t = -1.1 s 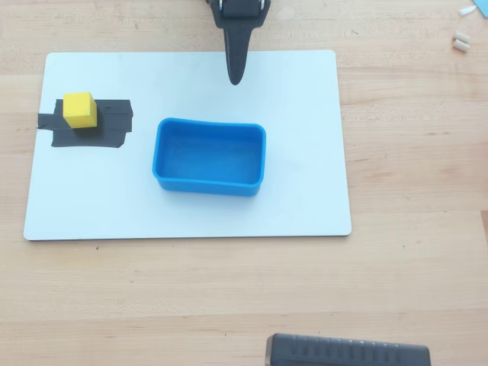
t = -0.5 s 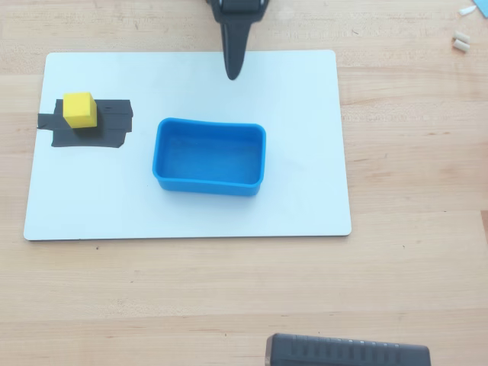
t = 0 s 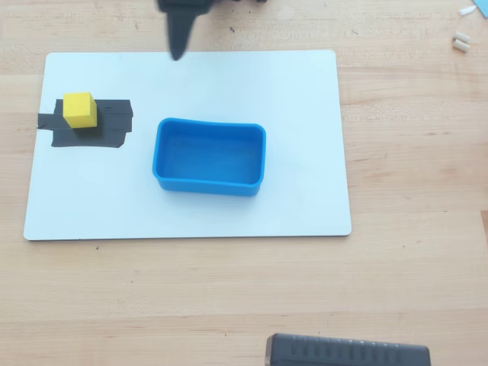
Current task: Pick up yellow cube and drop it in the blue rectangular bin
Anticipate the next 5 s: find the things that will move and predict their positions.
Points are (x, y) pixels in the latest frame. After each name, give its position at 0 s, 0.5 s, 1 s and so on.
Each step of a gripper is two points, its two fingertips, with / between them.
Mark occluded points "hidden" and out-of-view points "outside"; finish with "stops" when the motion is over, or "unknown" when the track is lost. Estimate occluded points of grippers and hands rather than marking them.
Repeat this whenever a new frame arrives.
yellow cube: (80, 110) (80, 110) (80, 110) (80, 110) (80, 110) (92, 102) (131, 99) (180, 112) (199, 129) (201, 145) (206, 161)
gripper: (176, 57)/(176, 57) (101, 66)/(101, 66) (72, 78)/(71, 90) (73, 78)/(64, 121) (82, 90)/(74, 133) (91, 92)/(87, 113) (129, 87)/(121, 109) (199, 106)/(195, 127) (202, 133)/(198, 150) (202, 128)/(197, 150) (229, 90)/(229, 90)

